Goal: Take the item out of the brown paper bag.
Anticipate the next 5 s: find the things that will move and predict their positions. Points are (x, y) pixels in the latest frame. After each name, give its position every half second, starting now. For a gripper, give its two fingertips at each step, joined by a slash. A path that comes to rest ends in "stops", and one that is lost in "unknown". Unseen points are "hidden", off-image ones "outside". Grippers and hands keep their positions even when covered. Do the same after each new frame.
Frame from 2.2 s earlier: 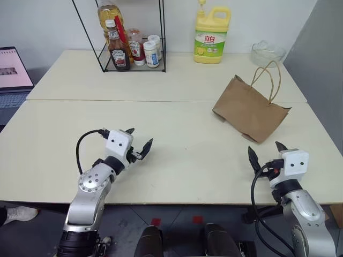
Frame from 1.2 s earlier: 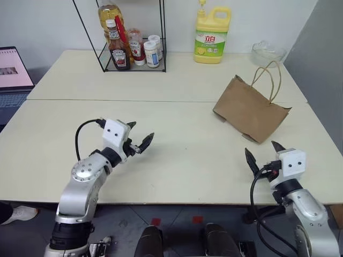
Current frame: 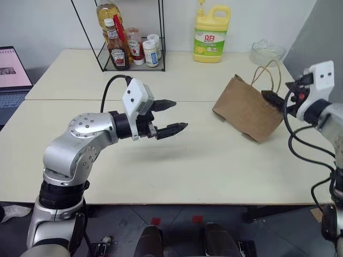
brown paper bag: (251, 107) (252, 106) (252, 105) (234, 96) (197, 93) (170, 97) (175, 103) (179, 107) (181, 108) (182, 108) (180, 117)
left gripper: (176, 103)/(188, 124) (171, 103)/(182, 123) (164, 103)/(176, 122) (147, 115)/(161, 130) (135, 124)/(149, 137) (128, 121)/(143, 134) (130, 119)/(145, 132) (134, 105)/(146, 116) (141, 74)/(144, 78) (147, 69)/(149, 71) (154, 99)/(156, 101)
right gripper: (262, 92)/(285, 84) (263, 77)/(279, 72) (266, 70)/(271, 67) (241, 51)/(243, 48) (198, 40)/(200, 37) (165, 46)/(168, 43) (167, 64)/(172, 55) (178, 91)/(186, 77) (202, 133)/(213, 112) (214, 144)/(229, 126) (223, 154)/(238, 135)

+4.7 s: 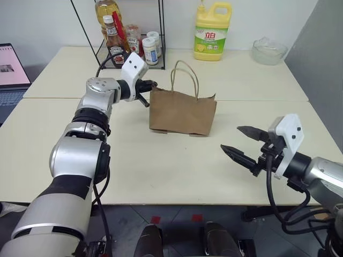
brown paper bag: (182, 109) (180, 122) (180, 145) (180, 150) (180, 150) (180, 150) (179, 148) (180, 144) (180, 143) (180, 142) (180, 140)
left gripper: (155, 83)/(157, 85) (153, 110)/(155, 111) (153, 135)/(154, 137) (162, 158)/(155, 167) (173, 172)/(163, 185) (182, 178)/(176, 185) (191, 168)/(189, 171) (194, 156)/(192, 159) (195, 155)/(193, 158) (196, 154)/(194, 156) (196, 139)/(195, 141)
right gripper: (220, 145)/(237, 128) (225, 160)/(239, 139) (219, 169)/(231, 146) (213, 184)/(222, 159) (208, 194)/(216, 167) (206, 195)/(214, 169) (211, 209)/(210, 178) (203, 215)/(197, 186) (188, 203)/(181, 180) (182, 191)/(178, 178) (182, 186)/(180, 180)

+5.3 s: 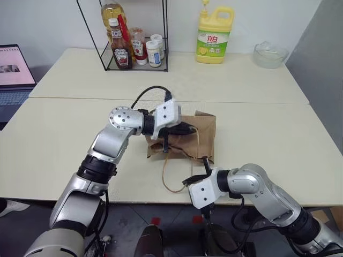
brown paper bag: (181, 139) (183, 136) (185, 134) (185, 134) (185, 135) (185, 135) (186, 135) (186, 134) (184, 132) (182, 129) (181, 133)
orange soda bottle: hidden (184, 135) (185, 135) (185, 135) (184, 135) (184, 135) (184, 135) (184, 135) (184, 134) (180, 135) (175, 128)
left gripper: (197, 128)/(196, 131) (197, 103)/(197, 105) (201, 85)/(201, 87) (199, 88)/(198, 90) (197, 91)/(197, 93) (198, 88)/(197, 90) (200, 86)/(199, 89) (201, 85)/(201, 88) (201, 85)/(200, 87) (198, 84)/(197, 86) (198, 83)/(197, 85)
right gripper: (184, 184)/(182, 182) (184, 187)/(182, 185) (185, 188)/(183, 186) (191, 188)/(188, 178) (188, 173)/(191, 151) (174, 152)/(179, 128) (173, 148)/(176, 124) (174, 146)/(177, 124) (175, 145)/(177, 125) (176, 145)/(177, 125) (173, 143)/(176, 115)

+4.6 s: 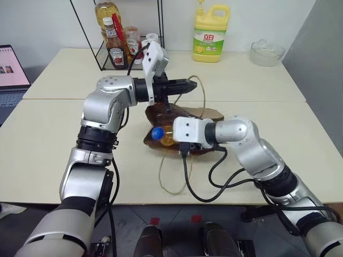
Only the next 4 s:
brown paper bag: (182, 130) (180, 133) (183, 131) (186, 129) (185, 128) (185, 128) (188, 125) (192, 120) (193, 118)
orange soda bottle: (178, 135) (174, 126) (188, 98) (264, 100) (276, 135) (276, 146) (278, 146) stops
left gripper: (197, 84)/(197, 86) (198, 82)/(197, 85) (198, 83)/(197, 85) (197, 84)/(197, 86) (198, 84)/(197, 87) (198, 84)/(197, 86) (180, 72)/(187, 79) (158, 59)/(174, 71) (139, 57)/(159, 71)
right gripper: (175, 145)/(177, 125) (173, 142)/(176, 112) (181, 110)/(197, 79) (255, 109)/(266, 86) (270, 144)/(270, 125) (257, 156)/(258, 131) (242, 151)/(249, 126) (227, 145)/(240, 123) (222, 140)/(240, 119)

